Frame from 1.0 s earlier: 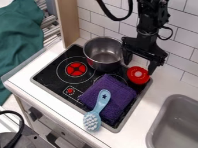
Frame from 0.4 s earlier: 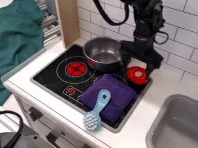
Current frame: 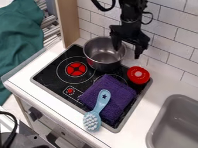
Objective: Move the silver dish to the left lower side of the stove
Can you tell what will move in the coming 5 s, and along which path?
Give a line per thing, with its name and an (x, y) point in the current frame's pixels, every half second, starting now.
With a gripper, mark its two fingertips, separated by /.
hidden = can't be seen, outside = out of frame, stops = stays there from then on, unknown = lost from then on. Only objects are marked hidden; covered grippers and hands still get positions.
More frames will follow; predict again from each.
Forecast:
silver metal bowl: (105, 54) (105, 54) (104, 54) (101, 53) (85, 53) (66, 53) (53, 55) (50, 60) (47, 65) (48, 66) (49, 66)
black robot gripper: (117, 51)/(136, 59) (114, 51)/(132, 59) (114, 57)/(126, 63) (114, 61)/(119, 64) (100, 60)/(104, 62) (83, 58)/(87, 59) (71, 59)/(76, 60) (67, 65)/(72, 67) (64, 72)/(69, 74) (65, 67)/(76, 70) (66, 61)/(83, 66)

